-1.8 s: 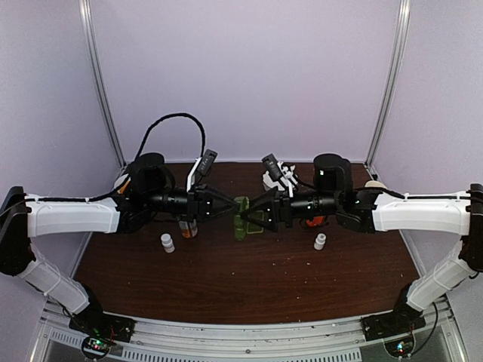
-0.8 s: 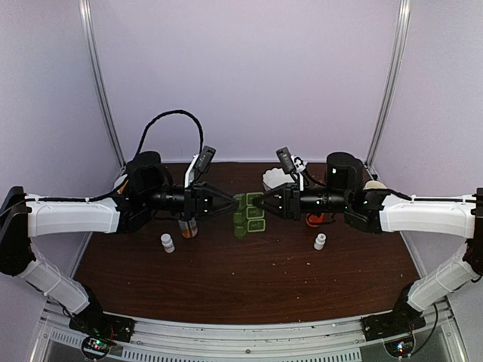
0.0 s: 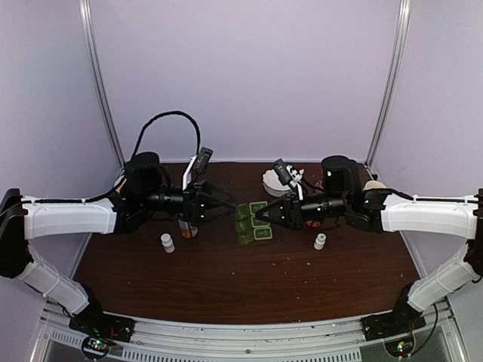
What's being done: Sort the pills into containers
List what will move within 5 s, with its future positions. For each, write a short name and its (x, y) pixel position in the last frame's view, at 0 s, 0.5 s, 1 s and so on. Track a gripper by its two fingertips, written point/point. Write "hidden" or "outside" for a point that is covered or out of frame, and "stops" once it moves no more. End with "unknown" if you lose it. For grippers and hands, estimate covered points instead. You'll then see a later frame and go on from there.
green pill organizer: (253, 222) (260, 233) (268, 255) (263, 259) (261, 261) (261, 261) (260, 260) (255, 255) stops
robot's left gripper: (236, 198)/(234, 208) (187, 187)/(203, 196) (188, 200)/(206, 210) (191, 205)/(209, 215) (215, 225)/(232, 237) (223, 237)/(237, 245) (214, 236)/(228, 241) (205, 226)/(221, 231) (207, 235)/(223, 238) (216, 245)/(231, 248) (215, 244)/(230, 248)
robot's right gripper: (257, 214)/(257, 214) (263, 222)/(264, 221) (267, 247)/(268, 246) (257, 256)/(266, 247) (268, 247)/(280, 237) (270, 275)/(282, 271) (259, 275)/(270, 274) (253, 253)/(264, 254) (261, 240)/(272, 239) (258, 237)/(272, 235) (267, 245)/(281, 242)

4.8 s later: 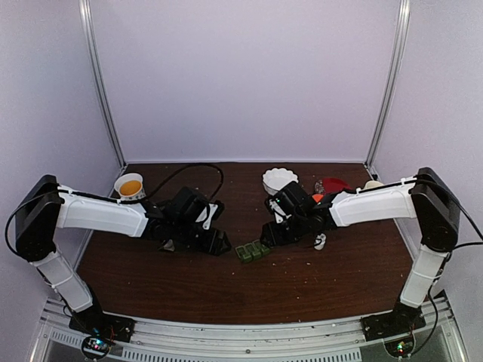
green pill organizer: (253, 251) (258, 253) (262, 255) (262, 255) (261, 255) (262, 255) (260, 253) (258, 249) (255, 236) (253, 232) (253, 232)
robot's left gripper: (215, 244)/(230, 248) (216, 245)/(231, 249) (222, 247)/(236, 251) (225, 246)/(238, 250) (226, 246)/(239, 250) (217, 238)/(230, 242) (176, 196)/(192, 199) (156, 200)/(173, 203) (152, 205)/(171, 208) (156, 212)/(178, 217) (161, 207)/(188, 214)
robot's right gripper: (262, 241)/(277, 238) (273, 258)/(287, 253) (273, 254)/(283, 251) (266, 256)/(273, 254) (267, 260)/(273, 258) (268, 258)/(271, 256) (267, 256)/(270, 255) (265, 249)/(266, 249) (258, 231)/(259, 231) (257, 233)/(263, 231) (263, 215)/(273, 212)

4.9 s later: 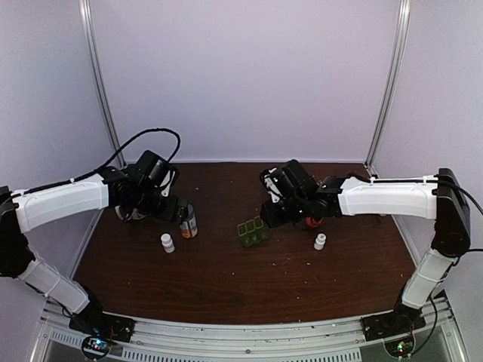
small white pill bottle: (320, 241) (320, 241) (320, 241) (320, 241) (317, 241) (292, 249) hidden (274, 260) stops
robot's left gripper: (159, 208)/(187, 214) (163, 207)/(189, 214) (168, 188)/(191, 194) (162, 182)/(185, 189) (163, 182)/(185, 189) (171, 184)/(191, 192) (183, 201)/(202, 209) (198, 206)/(218, 216) (209, 213)/(229, 225) (201, 220)/(222, 229) (156, 204)/(181, 209)
robot's right gripper: (262, 216)/(270, 213) (273, 207)/(293, 201) (304, 225)/(331, 222) (314, 238)/(330, 236) (318, 240)/(325, 239) (283, 242)/(290, 238) (268, 262)/(282, 251) (271, 252)/(289, 241) (280, 240)/(297, 231) (283, 239)/(301, 230) (270, 258)/(284, 249)

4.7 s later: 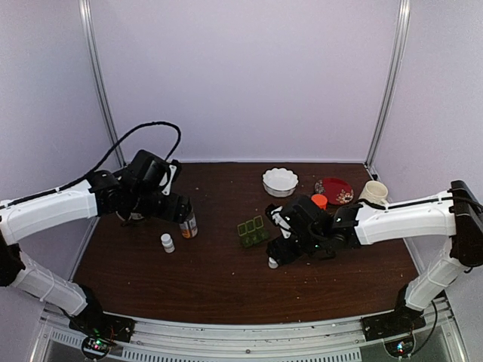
small white pill bottle: (274, 260) (275, 259) hidden hidden (319, 238) stops
orange pill bottle: (316, 210) (316, 210) (316, 210) (316, 210) (316, 210) (316, 210) (316, 210) (296, 222) (291, 231) (292, 235) (292, 235)
robot's left gripper: (167, 204)/(191, 210) (156, 204)/(181, 210) (157, 204)/(181, 210) (159, 206)/(183, 212) (161, 204)/(184, 210) (165, 203)/(188, 209) (165, 203)/(188, 209) (168, 202)/(191, 208) (190, 202)/(211, 210) (246, 201)/(268, 217) (280, 209)/(300, 225)
robot's right gripper: (269, 252)/(286, 241) (274, 260)/(282, 254) (301, 242)/(308, 239) (311, 240)/(332, 235) (308, 191)/(333, 189) (309, 195)/(330, 194) (310, 200)/(325, 199) (289, 207)/(303, 203) (280, 224)/(305, 214) (304, 210)/(326, 202) (333, 201)/(357, 197)

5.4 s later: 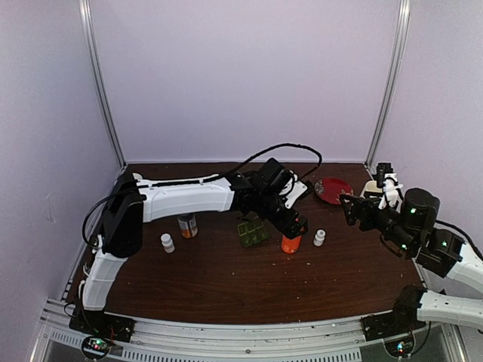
orange pill bottle: (292, 235) (291, 235) (283, 221) (273, 181) (280, 171) (279, 173) (275, 173) (272, 187) (262, 198) (251, 213) (249, 215)
robot's left gripper: (289, 216)/(306, 232) (289, 221)/(299, 231) (280, 199)/(291, 208) (262, 167)/(269, 170) (264, 153)/(267, 154) (265, 154)/(267, 155) (259, 162)/(265, 157) (248, 167)/(260, 156) (228, 141)/(227, 176) (230, 181)/(218, 222) (236, 192)/(224, 227)
robot's right gripper: (341, 197)/(365, 194) (340, 199)/(365, 196) (316, 211)/(337, 202) (301, 204)/(308, 190) (289, 193)/(292, 180) (283, 190)/(286, 180) (276, 196)/(289, 180) (275, 204)/(290, 187) (269, 218)/(276, 201) (262, 231)/(264, 214) (258, 232)/(260, 215)

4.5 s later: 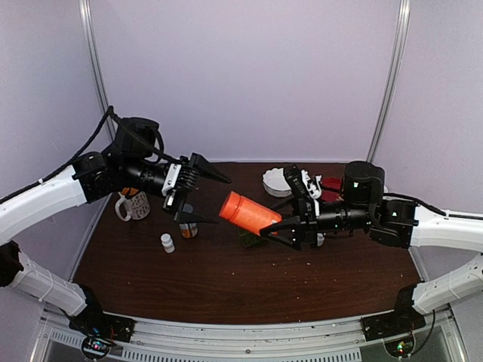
orange pill bottle: (251, 214) (249, 215) (247, 216) (249, 210) (252, 204) (254, 196) (250, 187) (251, 203) (246, 222) stops
robot's left gripper: (231, 183)/(219, 222) (237, 191)/(224, 228) (234, 186)/(222, 225) (232, 192)/(223, 221) (233, 192)/(226, 217) (235, 179)/(235, 192) (230, 174)/(236, 171) (206, 158)/(202, 194) (224, 188)/(212, 237) (226, 197)/(215, 237) (225, 201)/(217, 229)
robot's right gripper: (261, 231)/(263, 214) (258, 232)/(260, 215) (258, 232)/(260, 215) (258, 232)/(260, 215) (258, 230)/(261, 213) (260, 216)/(270, 194) (256, 205)/(270, 183) (257, 224)/(268, 202) (255, 240)/(260, 218) stops

